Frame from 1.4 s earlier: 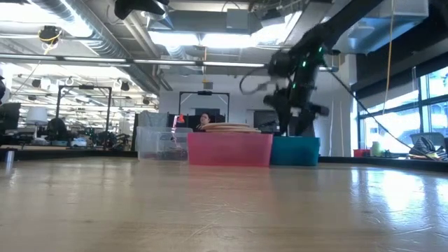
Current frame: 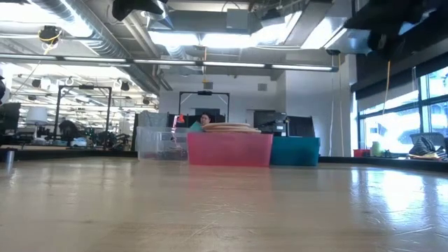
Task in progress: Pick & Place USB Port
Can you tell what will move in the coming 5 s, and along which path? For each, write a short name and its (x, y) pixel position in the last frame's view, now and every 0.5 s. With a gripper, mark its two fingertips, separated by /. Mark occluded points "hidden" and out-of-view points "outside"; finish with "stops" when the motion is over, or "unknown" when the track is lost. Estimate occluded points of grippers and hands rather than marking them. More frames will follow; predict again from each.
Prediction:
robot's left gripper: (162, 13)/(166, 4) (162, 13)/(166, 4) (162, 13)/(166, 4) (163, 13)/(166, 4) (163, 13)/(166, 4) (164, 13)/(168, 4) (171, 4)/outside (130, 10)/(125, 1) (120, 24)/(115, 16) (119, 57)/(113, 49) (120, 60)/(113, 53)
robot's right gripper: (345, 29)/(345, 29) (344, 42)/(344, 42) (363, 63)/(363, 63) (353, 59)/(353, 59) stops

